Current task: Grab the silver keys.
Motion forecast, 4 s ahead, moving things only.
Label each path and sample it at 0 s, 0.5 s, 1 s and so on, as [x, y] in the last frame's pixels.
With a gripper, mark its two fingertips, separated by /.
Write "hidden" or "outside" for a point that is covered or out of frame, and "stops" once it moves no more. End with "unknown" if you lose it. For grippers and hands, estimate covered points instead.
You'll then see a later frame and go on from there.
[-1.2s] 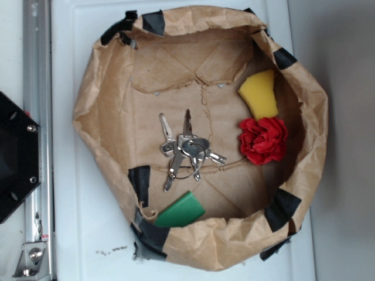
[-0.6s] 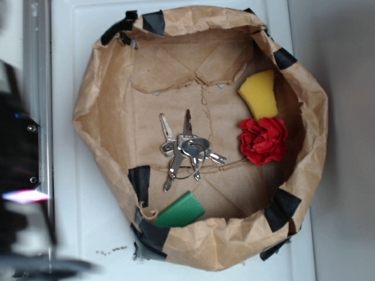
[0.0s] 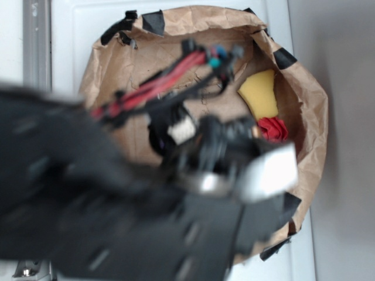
black robot gripper: [214, 170]/[208, 234] [199, 77]/[193, 139] [196, 57]/[190, 119] [187, 87]/[181, 147] [183, 112]/[176, 162] [186, 127]/[181, 159] [189, 142]/[186, 155] [190, 98]/[187, 110] [186, 59]/[183, 71]

